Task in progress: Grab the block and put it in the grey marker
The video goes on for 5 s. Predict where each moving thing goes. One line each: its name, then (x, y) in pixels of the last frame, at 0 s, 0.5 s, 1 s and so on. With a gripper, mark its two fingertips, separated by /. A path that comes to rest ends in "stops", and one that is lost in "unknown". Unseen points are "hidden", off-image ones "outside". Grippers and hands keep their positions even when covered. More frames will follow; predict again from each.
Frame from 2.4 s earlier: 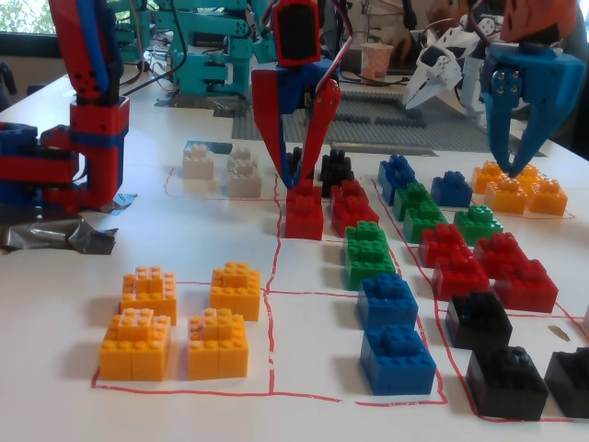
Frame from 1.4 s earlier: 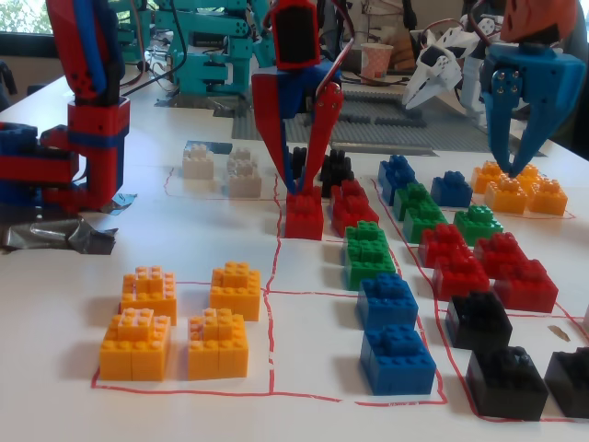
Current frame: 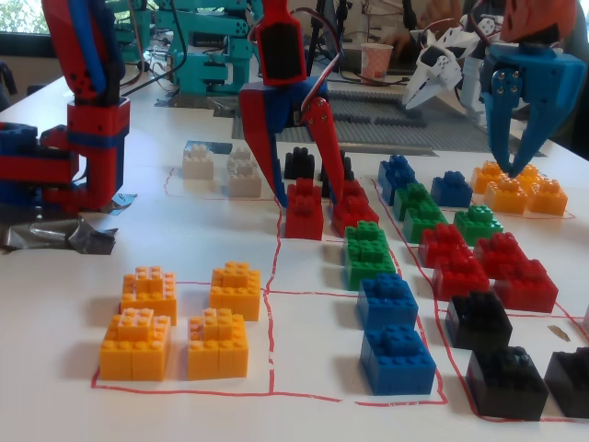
red block: (304, 215) (304, 215) (301, 215) (301, 209) (303, 199) (301, 173) (297, 135) (294, 98) (263, 99) (232, 101) (202, 103)
left gripper: (283, 205)/(339, 202) (282, 212)/(339, 207) (278, 220)/(330, 216) (277, 217)/(327, 215) (279, 207)/(330, 205) (278, 182)/(327, 179) (276, 146)/(319, 141) (273, 110)/(312, 103) (251, 111)/(274, 108) (228, 112)/(237, 113) (205, 112)/(199, 118)
right gripper: (506, 173)/(514, 175) (506, 173)/(514, 175) (506, 173)/(514, 175) (506, 173)/(514, 175) (506, 173)/(514, 175) (506, 173)/(514, 175) (506, 173)/(514, 175) (506, 173)/(514, 175) (513, 177)/(522, 179) (520, 180)/(529, 183) (527, 183)/(536, 187)

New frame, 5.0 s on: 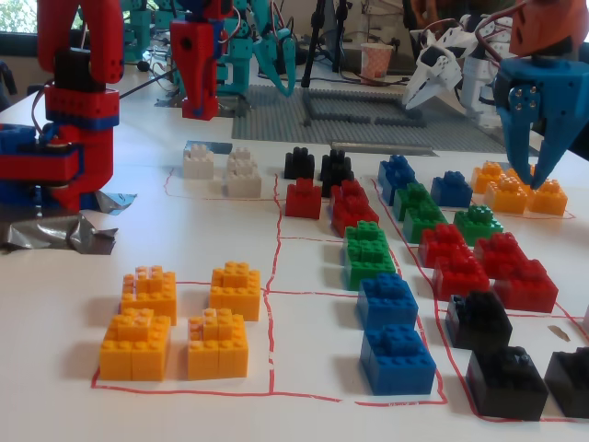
red block: (202, 103) (206, 118) (210, 132) (207, 139) stops
blue block: (451, 190) (451, 190) (451, 190) (451, 190) (451, 190) (451, 190) (454, 190) (457, 188) (468, 146) (481, 94) (506, 108)
left gripper: (205, 112)/(199, 118) (211, 127)/(203, 131) (216, 141)/(208, 145) (216, 146)/(206, 150) (219, 128)/(200, 139) (221, 99)/(202, 109) (236, 79)/(226, 80) (260, 68)/(263, 65) (281, 92)/(288, 88) (300, 123)/(310, 121) (308, 136)/(318, 132)
right gripper: (527, 183)/(536, 187) (527, 168)/(536, 172) (527, 153)/(536, 156) (480, 150)/(530, 149) (440, 156)/(497, 158) (428, 176)/(489, 176) (427, 189)/(485, 192) (433, 194)/(478, 194) (445, 152)/(487, 151) (459, 99)/(501, 97) (486, 114)/(524, 113)

